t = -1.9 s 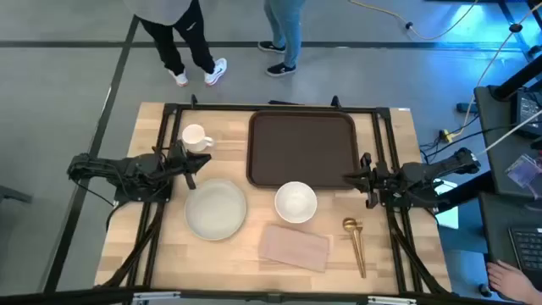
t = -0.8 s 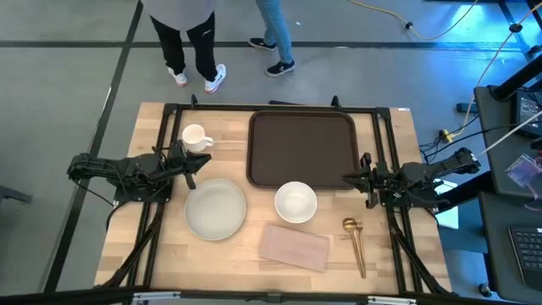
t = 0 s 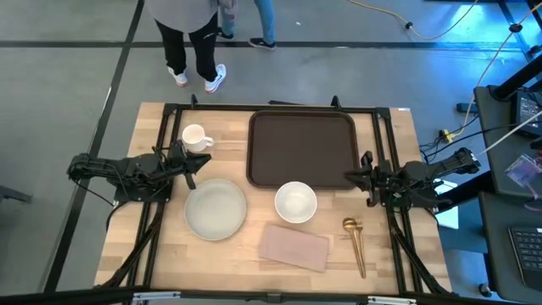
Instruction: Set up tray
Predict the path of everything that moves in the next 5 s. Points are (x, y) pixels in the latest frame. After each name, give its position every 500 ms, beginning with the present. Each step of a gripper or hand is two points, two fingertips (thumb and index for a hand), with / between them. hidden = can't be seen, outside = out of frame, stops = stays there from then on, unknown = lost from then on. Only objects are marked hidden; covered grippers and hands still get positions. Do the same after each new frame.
robot's left gripper: (211, 156)/(212, 157) (211, 156)/(212, 157) (211, 156)/(212, 157) (210, 153)/(211, 154) (203, 138)/(204, 145) (188, 120)/(197, 127) (183, 134)/(192, 141) (192, 135)/(200, 142) (193, 137)/(201, 143) (196, 137)/(204, 143) (199, 141)/(201, 142)
robot's right gripper: (344, 175)/(344, 172) (348, 156)/(348, 155) stops

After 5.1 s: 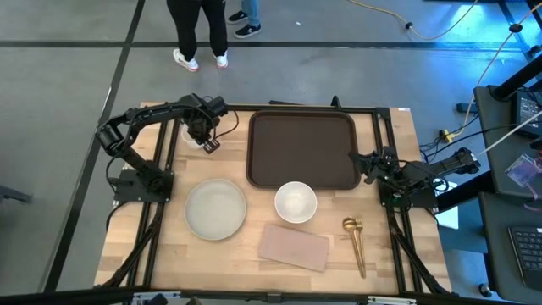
white mug: (194, 136) (220, 122) (254, 120) (266, 121) stops
hand on the left: outside outside (216, 299)/(210, 291) (240, 286)/(231, 273) (248, 281)/(237, 268) (250, 279)/(238, 267) (253, 277)/(239, 265) (249, 276)/(235, 268) outside outside outside
robot's left gripper: (200, 142)/(200, 142) (217, 125)/(217, 125) (247, 121)/(247, 121) (257, 122)/(256, 122) (255, 123)/(255, 123) (256, 123)/(253, 124) (256, 120)/(251, 122) (264, 106)/(259, 108) (259, 105)/(258, 108) (218, 151)/(218, 156) (201, 170)/(206, 179)

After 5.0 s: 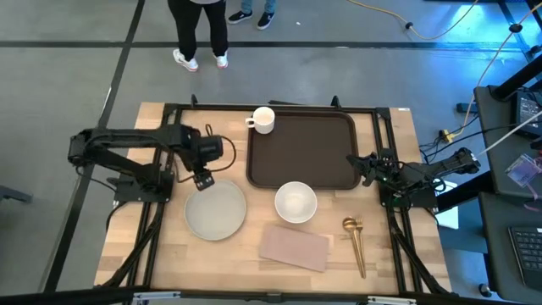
pale grey plate: (215, 209) (215, 209) (215, 209) (215, 209) (216, 209) (226, 200) (252, 160) (286, 132) (301, 141) (303, 150) (307, 149)
robot's left gripper: (201, 170)/(206, 179) (199, 177)/(205, 184) (200, 180)/(205, 185) (203, 182)/(206, 186) (205, 183)/(206, 184) (209, 180)/(209, 180) (231, 130)/(231, 130) (276, 100)/(276, 100) (288, 117)/(288, 117) (294, 126)/(294, 126) (296, 126)/(296, 126)

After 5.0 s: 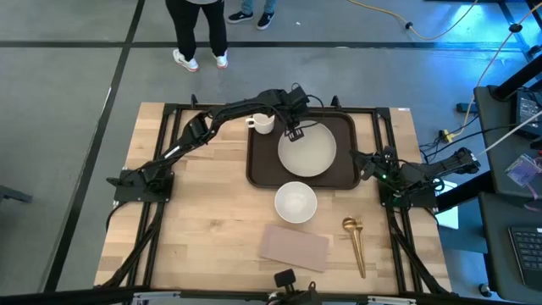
pale grey plate: (307, 149) (306, 151) (305, 151) (304, 150) (304, 150) (304, 150) (304, 150) (304, 150) (304, 150) (295, 152) (288, 155)
robot's left gripper: (296, 126)/(296, 126) (293, 127)/(294, 127) (291, 127)/(292, 129) (291, 119)/(292, 122) (296, 104)/(297, 106) (283, 84)/(283, 84) (252, 110)/(252, 110) (243, 115)/(243, 115) stops
robot's right gripper: (350, 150)/(350, 150) (350, 150)/(350, 150) (350, 150)/(350, 150) (350, 150)/(350, 150) (348, 153)/(348, 152) (356, 143)/(356, 143) (341, 148)/(341, 148) (337, 143)/(338, 143) (332, 142)/(332, 142) (321, 145)/(321, 145) (315, 146)/(315, 146)

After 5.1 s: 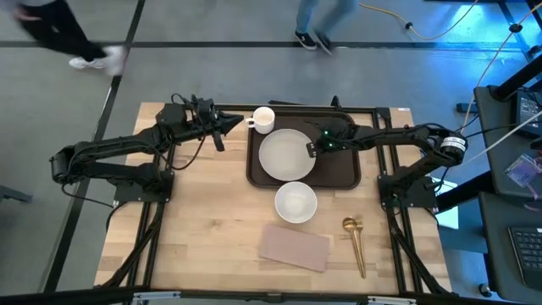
white bowl: (296, 202) (296, 202) (296, 202) (296, 202) (296, 203) (295, 199) (284, 166) (285, 160) (287, 153) stops
robot's right gripper: (314, 145)/(314, 145) (293, 148)/(294, 147) (298, 174)/(302, 166) (307, 185)/(314, 178) (306, 195)/(312, 189) (306, 196)/(306, 196) (296, 143)/(296, 142) (296, 144)/(296, 144) (297, 142)/(298, 142) (298, 142)/(301, 140) (297, 143)/(303, 138)

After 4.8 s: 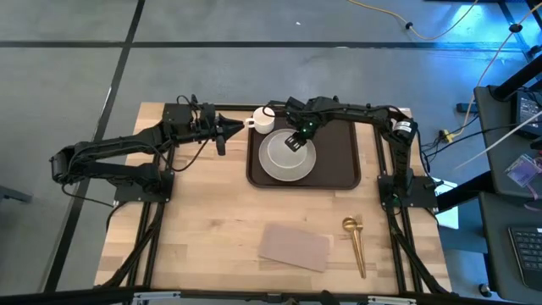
robot's left gripper: (243, 123)/(244, 125) (243, 123)/(244, 125) (243, 123)/(244, 125) (244, 124)/(244, 126) (245, 131)/(245, 134) (247, 138)/(247, 141) (247, 138)/(247, 141) (246, 139)/(246, 142) stops
robot's right gripper: (298, 143)/(302, 139) (296, 144)/(304, 138) (295, 130)/(304, 123) (285, 178)/(287, 166) (303, 220)/(306, 207) (303, 244)/(305, 231) (304, 243)/(307, 231) (295, 250)/(296, 236) (294, 255)/(294, 246) (291, 247)/(291, 245) (293, 242)/(293, 242)

